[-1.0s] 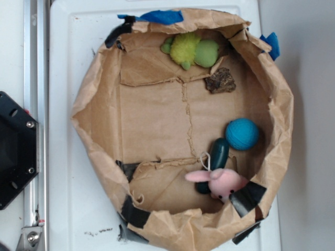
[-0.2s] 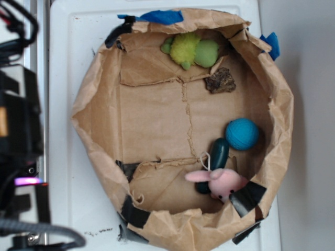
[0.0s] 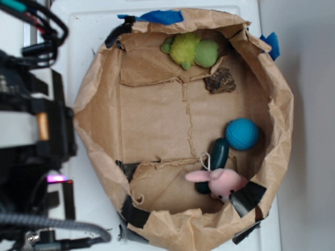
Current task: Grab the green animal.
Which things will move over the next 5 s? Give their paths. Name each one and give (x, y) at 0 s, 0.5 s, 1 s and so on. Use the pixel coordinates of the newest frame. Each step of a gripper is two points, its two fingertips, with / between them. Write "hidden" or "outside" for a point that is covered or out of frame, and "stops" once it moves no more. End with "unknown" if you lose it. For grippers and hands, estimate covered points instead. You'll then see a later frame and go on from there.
black robot gripper: (55, 112)/(55, 152) (136, 97)/(136, 136) (209, 86)/(207, 123) (235, 84)/(231, 119) (240, 84)/(236, 118) (237, 78)/(231, 112) (232, 55)/(222, 89) (220, 44)/(210, 78) (198, 43)/(188, 77) (202, 38)/(194, 72) (207, 37)/(200, 69)

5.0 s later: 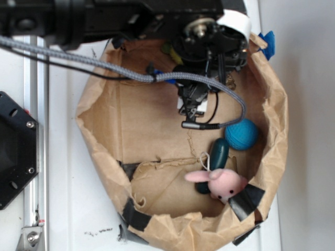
green plush turtle: (191, 50) (191, 50) hidden hidden hidden hidden (191, 50) (191, 50) (191, 50) (186, 56) (164, 98)
black robot gripper: (207, 37)/(200, 69) (198, 41)/(193, 72) (190, 48)/(184, 80) (195, 43)/(189, 75) (200, 38)/(195, 69) (202, 38)/(196, 68) (203, 38)/(198, 67) (202, 40)/(197, 64) (199, 42)/(195, 62) (193, 47)/(189, 67) (171, 89)/(165, 109)

